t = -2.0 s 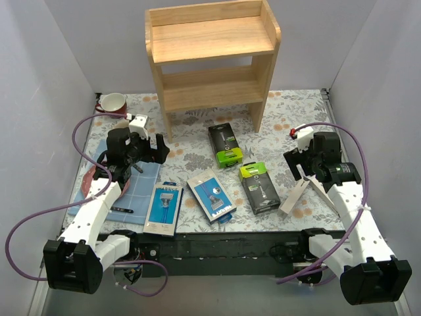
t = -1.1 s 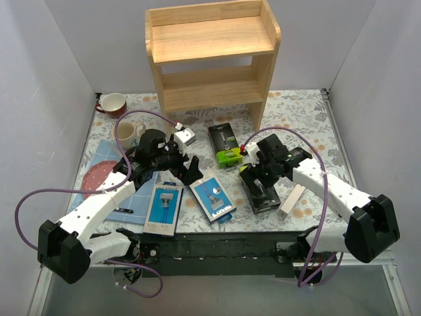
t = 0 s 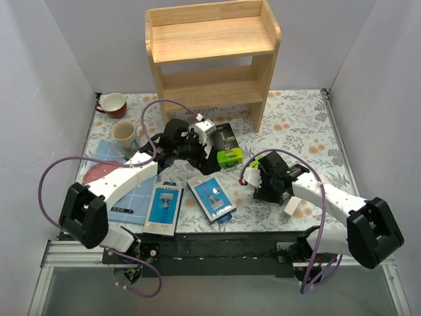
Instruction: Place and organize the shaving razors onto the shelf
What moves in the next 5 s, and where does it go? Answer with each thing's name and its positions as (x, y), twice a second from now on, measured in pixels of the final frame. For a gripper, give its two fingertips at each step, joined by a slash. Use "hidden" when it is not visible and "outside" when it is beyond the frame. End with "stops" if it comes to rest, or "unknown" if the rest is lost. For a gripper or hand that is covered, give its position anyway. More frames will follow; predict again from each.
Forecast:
black and green razor box: (268, 180) (286, 170) (287, 166) (287, 166) (287, 166) (286, 166) (281, 165) (279, 165) (279, 165) (278, 164) (270, 158)
robot's left gripper: (207, 155)/(221, 169) (232, 144)/(245, 153) (251, 150)/(260, 149) (259, 151)/(264, 150) (260, 153)/(265, 152) (263, 153)/(263, 153) (243, 163)/(243, 163) (230, 164)/(240, 163) (249, 147)/(256, 147) (256, 154)/(259, 154) (244, 167)/(252, 168)
robot's right gripper: (273, 198)/(276, 178) (288, 169)/(296, 150) (283, 164)/(299, 150) (280, 163)/(297, 154) (279, 168)/(296, 161) (277, 175)/(293, 170) (276, 179)/(286, 176) (278, 182)/(278, 182) (291, 184)/(291, 184) (291, 176)/(291, 176) (284, 154)/(285, 154)

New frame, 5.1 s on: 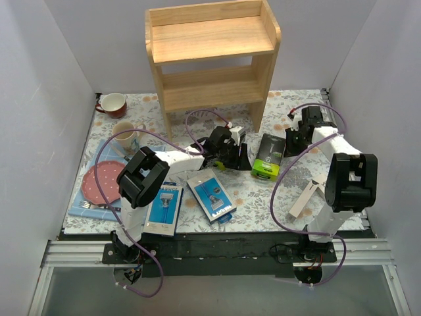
black and green razor box: (268, 157) (269, 157) (271, 158) (273, 159) (255, 159) (250, 158) (251, 158) (251, 156) (251, 152) stops
robot's left gripper: (244, 167)/(251, 168) (248, 154)/(255, 155) (260, 175)/(265, 177) (248, 177)/(263, 183) (236, 178)/(251, 185) (251, 167)/(263, 172) (241, 169)/(254, 173) (224, 154)/(241, 159) (226, 162)/(243, 163) (234, 169)/(247, 159) (241, 168)/(251, 155)
robot's right gripper: (285, 156)/(286, 156) (271, 168)/(277, 170) (280, 166)/(285, 168) (290, 158)/(295, 160) (261, 157)/(266, 158) (267, 181)/(271, 184) (263, 177)/(267, 181) (259, 178)/(261, 181) (258, 175)/(258, 175) (258, 162)/(258, 162) (257, 165)/(257, 165)

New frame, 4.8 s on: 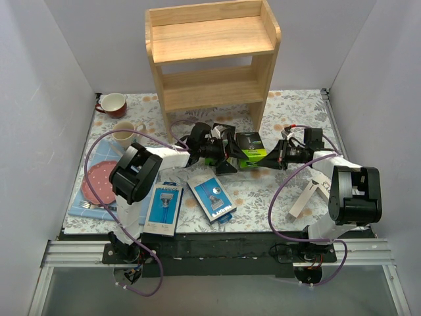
black and green razor box: (251, 149) (254, 150) (252, 130) (247, 114) (242, 99) (240, 94) (240, 94) (244, 91) (247, 86) (247, 80) (247, 78)
robot's left gripper: (237, 171)/(249, 159) (244, 164)/(251, 156) (243, 150)/(249, 145) (239, 140)/(245, 137) (234, 120)/(246, 118) (223, 115)/(241, 119) (219, 105)/(220, 105) (226, 96)/(227, 96) (231, 90)/(232, 90) (232, 85)/(234, 86) (229, 84)/(233, 85)
robot's right gripper: (258, 163)/(258, 163) (258, 165)/(258, 165) (257, 156)/(257, 156) (254, 141)/(254, 141) (251, 124)/(251, 124) (252, 114)/(252, 114) (253, 113)/(253, 113) (253, 112)/(253, 112) (253, 106)/(253, 106) (256, 98)/(256, 98) (256, 97)/(257, 97)

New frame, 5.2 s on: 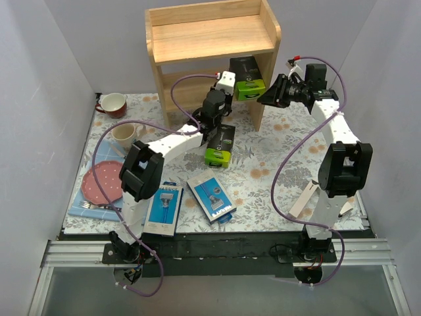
black and green razor box: (220, 145) (220, 145) (221, 144) (229, 141) (231, 141) (230, 140) (229, 139) (229, 136) (228, 135) (229, 135) (230, 139)
robot's left gripper: (224, 92)/(229, 93) (207, 131)/(222, 137) (198, 157)/(211, 155) (218, 157)/(228, 154) (213, 162)/(226, 159) (211, 163)/(224, 161) (210, 162)/(224, 161) (209, 162)/(223, 161) (207, 161)/(225, 159) (218, 161)/(232, 150) (225, 161)/(235, 147)
robot's right gripper: (258, 99)/(262, 102) (258, 142)/(264, 143) (241, 166)/(246, 169) (238, 165)/(242, 169) (238, 166)/(242, 171) (236, 163)/(239, 167) (235, 159)/(237, 163) (235, 155)/(237, 159) (236, 153)/(236, 153) (236, 149)/(236, 149) (237, 155)/(237, 155)

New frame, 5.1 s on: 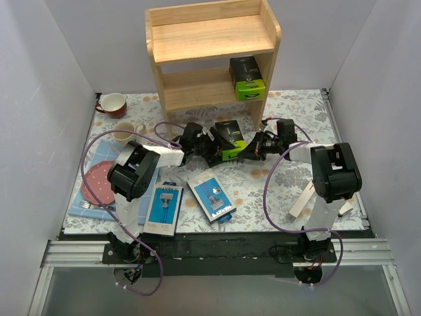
black and green razor box: (230, 140) (230, 136) (228, 128) (229, 124) (228, 111) (222, 102) (219, 93) (218, 88) (219, 88) (219, 86) (220, 83)
robot's left gripper: (227, 159)/(235, 147) (224, 156)/(230, 148) (221, 149)/(228, 143) (220, 145)/(227, 140) (217, 131)/(225, 129) (209, 123)/(216, 120) (209, 115)/(219, 110) (203, 117)/(211, 114) (208, 105)/(209, 105) (205, 99)/(206, 99) (206, 92)/(208, 92)
robot's right gripper: (237, 155)/(237, 155) (235, 157)/(235, 157) (235, 152)/(235, 152) (234, 152)/(234, 152) (230, 142)/(230, 142) (224, 131)/(224, 131) (224, 118)/(224, 118) (230, 103)/(230, 103) stops

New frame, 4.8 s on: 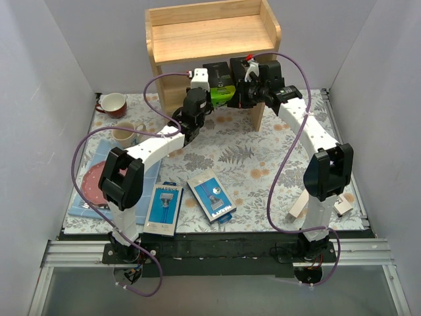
robot's left gripper: (205, 93)/(207, 93) (207, 91)/(209, 91) (208, 90)/(209, 90) (209, 87)/(210, 87) (208, 86)/(209, 86) (192, 111)/(205, 113) (206, 158)/(220, 167) stops
robot's right gripper: (228, 105)/(228, 105) (230, 101)/(230, 101) (234, 98)/(234, 98) (234, 96)/(234, 96) (233, 96)/(238, 96) (282, 114)/(291, 113) (323, 185)/(333, 181) (318, 192)/(323, 189) (286, 179)/(288, 177) (307, 171)/(312, 166) (334, 195)/(341, 189)

